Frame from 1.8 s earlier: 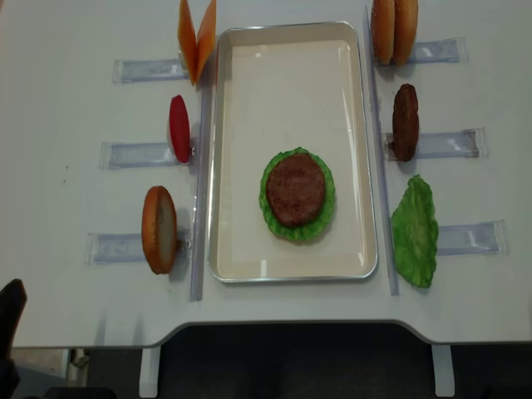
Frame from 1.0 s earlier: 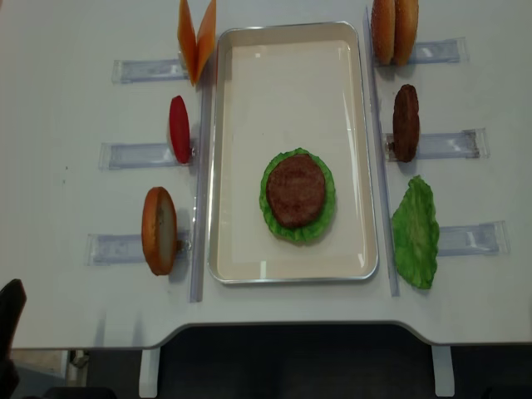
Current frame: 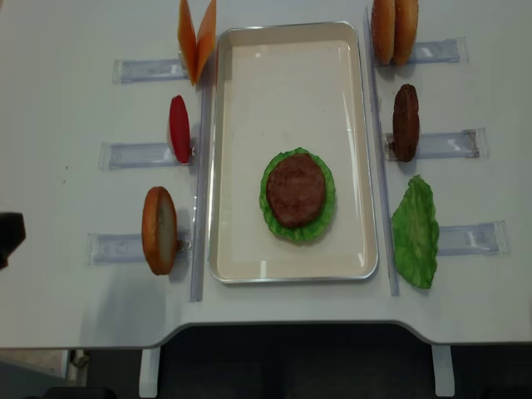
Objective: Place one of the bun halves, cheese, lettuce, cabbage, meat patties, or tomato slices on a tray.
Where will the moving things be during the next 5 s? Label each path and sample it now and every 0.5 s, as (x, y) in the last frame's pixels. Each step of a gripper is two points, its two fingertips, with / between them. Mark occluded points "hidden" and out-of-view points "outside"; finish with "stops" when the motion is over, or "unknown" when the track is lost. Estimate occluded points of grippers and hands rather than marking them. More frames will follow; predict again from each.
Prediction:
black gripper: (22, 215)/(0, 218) (28, 100)/(0, 105) outside outside outside outside outside outside outside (226, 8)/(193, 8) (228, 21)/(197, 20)

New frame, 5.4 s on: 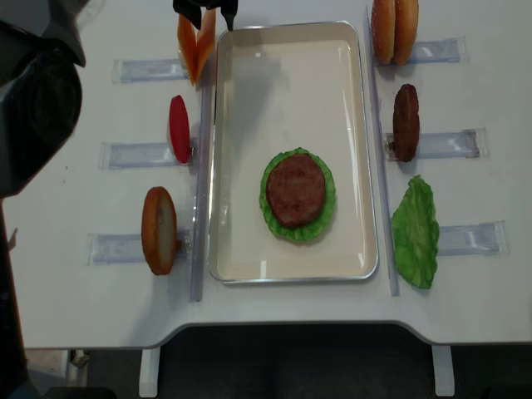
orange cheese slice: (205, 39) (205, 39) (205, 39) (205, 39) (202, 42) (205, 29) (211, 11) (241, 4) (251, 6) (233, 38) (251, 81)
black gripper: (230, 31)/(199, 29) (230, 36)/(200, 34) (226, 37)/(197, 35) (219, 40)/(198, 38) (209, 45)/(199, 43) (209, 28)/(202, 26) (214, 5)/(207, 3) outside outside (226, 47)/(221, 50) (247, 87)/(242, 90)

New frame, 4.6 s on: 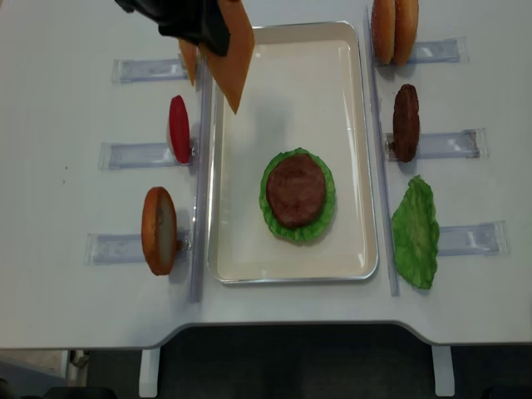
orange cheese slice: (228, 47) (257, 89) (271, 129) (284, 155) (294, 168) (298, 180) (293, 183) (291, 183) (289, 185) (288, 189) (287, 193)
black gripper: (226, 47)/(221, 50) (252, 97)/(247, 99) (266, 138)/(261, 141) (279, 164)/(274, 167) (291, 175)/(285, 179) (295, 187)/(289, 190) (288, 188)/(282, 192) (291, 186)/(272, 196) (294, 181)/(263, 194) (290, 180)/(257, 191) (271, 178)/(238, 181)

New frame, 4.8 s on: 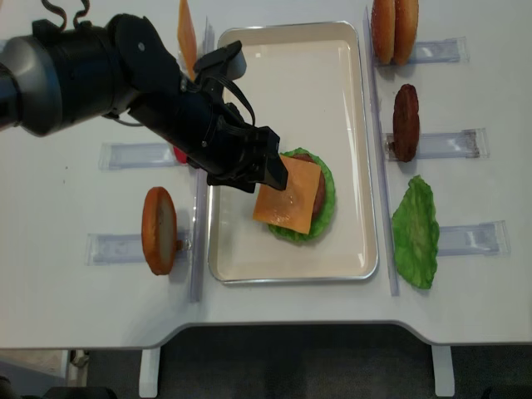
black gripper: (284, 185)/(253, 191) (258, 171)/(223, 171) (231, 158)/(193, 150) (207, 137)/(167, 129) (139, 96)/(98, 94) (81, 71)/(37, 75) (50, 66)/(4, 72) (31, 172)/(1, 177) (26, 244)/(0, 248) (24, 305)/(0, 309) (31, 294)/(0, 296)

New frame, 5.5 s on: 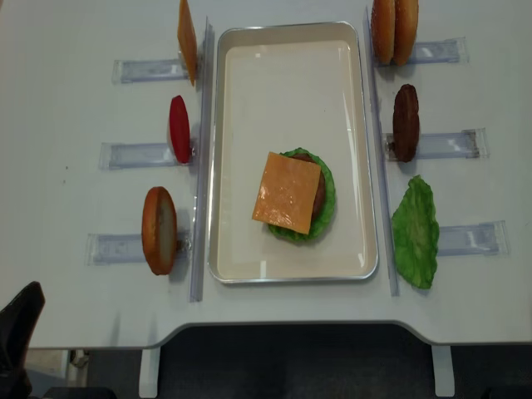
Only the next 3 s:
black gripper: (37, 283)/(0, 284) (23, 280)/(0, 283) (21, 280)/(0, 282) (16, 278)/(0, 281) (15, 278)/(0, 281) (11, 278)/(0, 281) (6, 278)/(0, 281)

